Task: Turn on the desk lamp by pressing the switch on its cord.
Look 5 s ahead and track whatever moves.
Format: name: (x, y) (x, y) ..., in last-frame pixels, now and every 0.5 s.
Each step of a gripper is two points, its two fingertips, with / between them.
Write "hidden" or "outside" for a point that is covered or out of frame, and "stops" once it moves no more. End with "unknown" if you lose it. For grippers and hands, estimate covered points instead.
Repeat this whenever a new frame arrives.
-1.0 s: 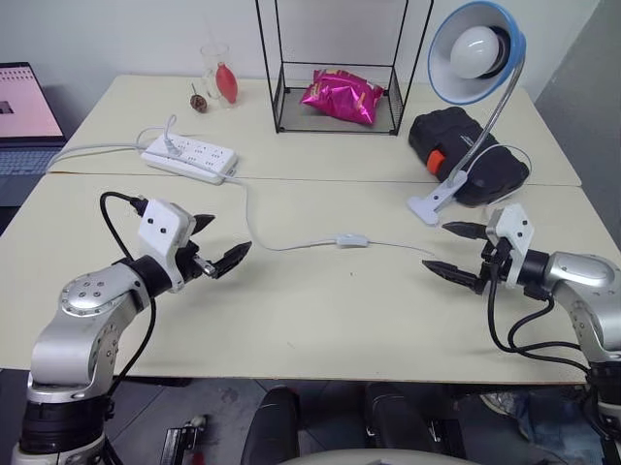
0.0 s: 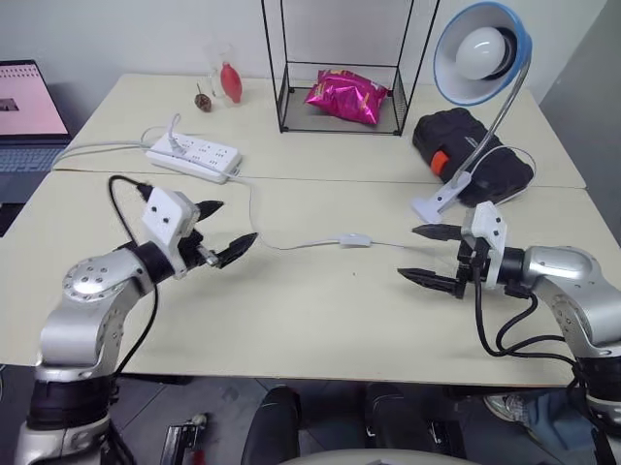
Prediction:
white inline cord switch: (355, 240) (353, 241) (351, 241) (354, 244) (352, 241) (350, 234) (351, 221) (355, 214) stops
left gripper: (224, 202)/(258, 233) (299, 211)/(321, 238) (332, 230)/(348, 250) (343, 238)/(354, 250) (346, 235)/(354, 245) (344, 228)/(352, 239) (346, 217)/(354, 229) (349, 210)/(358, 223) (350, 210)/(360, 223) (348, 211)/(357, 225) (346, 212)/(354, 227)
right gripper: (411, 230)/(397, 270) (415, 229)/(393, 264) (424, 233)/(398, 266) (428, 238)/(401, 271) (422, 242)/(394, 271) (410, 246)/(381, 268) (388, 248)/(365, 251) (369, 227)/(362, 220) (360, 217)/(354, 205) (358, 219)/(351, 209) (356, 224)/(349, 215)

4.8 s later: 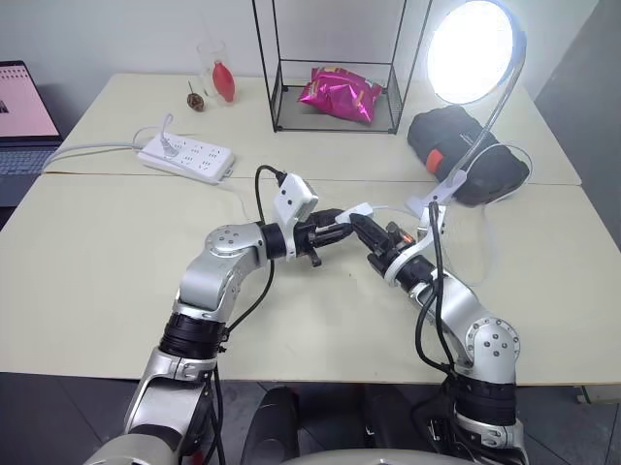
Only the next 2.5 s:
white inline cord switch: (354, 213) (352, 214) (349, 226) (345, 238) stops
left gripper: (346, 211)/(354, 227) (344, 212)/(353, 228) (341, 223)/(350, 237) (338, 233)/(346, 247) (335, 232)/(346, 254) (325, 215)/(341, 249)
right gripper: (356, 224)/(349, 215) (355, 225)/(347, 215) (384, 248)/(362, 261) (407, 243)/(385, 278) (418, 230)/(399, 273) (421, 228)/(404, 270)

